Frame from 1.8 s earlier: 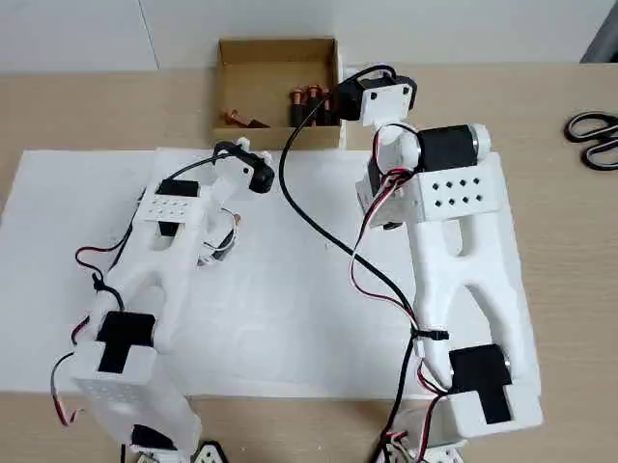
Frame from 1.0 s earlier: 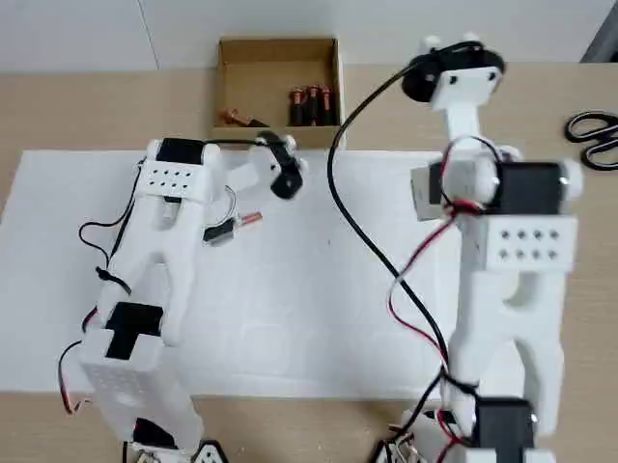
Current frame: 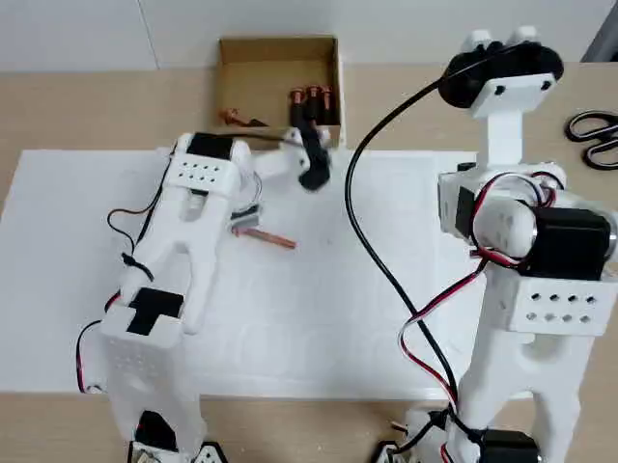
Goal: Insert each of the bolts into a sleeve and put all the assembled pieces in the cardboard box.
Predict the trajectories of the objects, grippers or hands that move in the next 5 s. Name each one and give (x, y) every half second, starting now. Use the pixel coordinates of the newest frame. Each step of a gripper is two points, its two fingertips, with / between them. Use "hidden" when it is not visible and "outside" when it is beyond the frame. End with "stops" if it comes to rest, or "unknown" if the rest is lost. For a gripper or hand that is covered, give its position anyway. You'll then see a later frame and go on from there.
copper bolt: (263, 237) (263, 237) (263, 237) (263, 237) (259, 239) (252, 228) (243, 208) (256, 196) (274, 185) (283, 188) (286, 200)
black sleeve: (466, 174) (466, 174) (466, 174) (466, 174) (466, 174) (468, 180) (472, 192) (433, 222) (384, 258) (358, 268) (347, 260)
left gripper: (236, 236)/(257, 221) (223, 211)/(260, 198) (217, 231)/(261, 211) (238, 248)/(264, 228) (240, 244)/(257, 230) (237, 225)/(252, 215) (231, 194)/(247, 189) (246, 182)/(263, 179) (265, 174)/(284, 175) (273, 175)/(293, 176) (273, 182)/(293, 182)
right gripper: (456, 177)/(477, 174) (456, 177)/(477, 174) (456, 177)/(477, 174) (456, 177)/(477, 174) (456, 177)/(477, 174) (455, 183)/(480, 179) (453, 192)/(485, 187) (417, 221)/(445, 216) (372, 255)/(394, 251) (346, 266)/(368, 261) (332, 260)/(357, 257)

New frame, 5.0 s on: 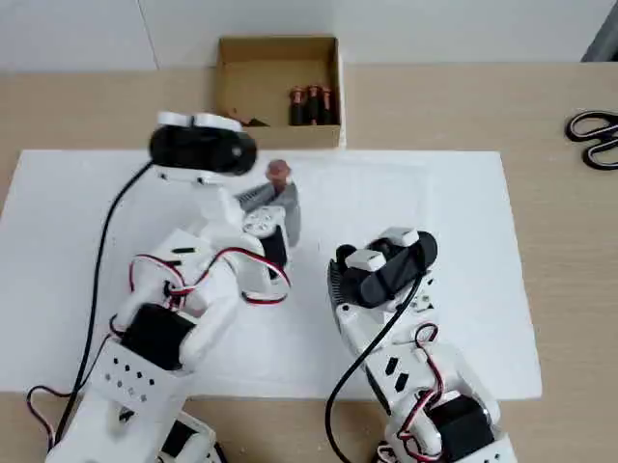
copper bolt: (286, 200) (298, 205) (311, 214) (315, 229) (319, 243) (323, 258) (323, 266) (334, 274) (345, 275) hidden hidden
black sleeve: (347, 260) (328, 272) (327, 269) (328, 270) (328, 272) (328, 273) (326, 275) (336, 279) (346, 279) hidden hidden
left gripper: (273, 182)/(293, 182) (286, 186)/(303, 186) (298, 194)/(317, 194) (304, 210)/(322, 211) (309, 226)/(328, 227) (315, 242)/(333, 244) (312, 249)/(332, 252) (253, 218)/(300, 215) (190, 210)/(247, 196) (180, 228)/(236, 210) (182, 232)/(238, 213)
right gripper: (332, 260)/(357, 257) (316, 276)/(339, 268) (315, 273)/(338, 267) (316, 273)/(338, 267) (317, 274)/(339, 267) (318, 274)/(339, 267) (317, 276)/(338, 269) (322, 270)/(346, 267) (335, 221)/(358, 217) (316, 116)/(338, 111) (275, 62)/(297, 60)

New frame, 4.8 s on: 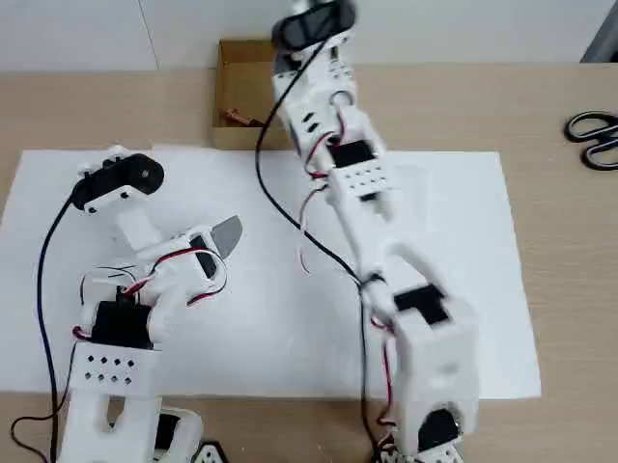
left gripper: (182, 232)/(238, 215) (182, 230)/(238, 211) (182, 222)/(237, 204) (168, 217)/(225, 204) (149, 224)/(211, 218) (162, 220)/(220, 213) (173, 216)/(228, 210) (184, 228)/(236, 222) (188, 239)/(238, 232) (193, 266)/(241, 258) (194, 272)/(241, 264)
right gripper: (278, 58)/(298, 56) (271, 69)/(295, 65) (271, 75)/(302, 68) (295, 58)/(341, 49) (353, 22)/(427, 21) (433, 72)/(511, 71) (426, 164)/(484, 153) (383, 225)/(425, 214) (379, 246)/(419, 236) (375, 266)/(416, 255) (375, 270)/(415, 258)

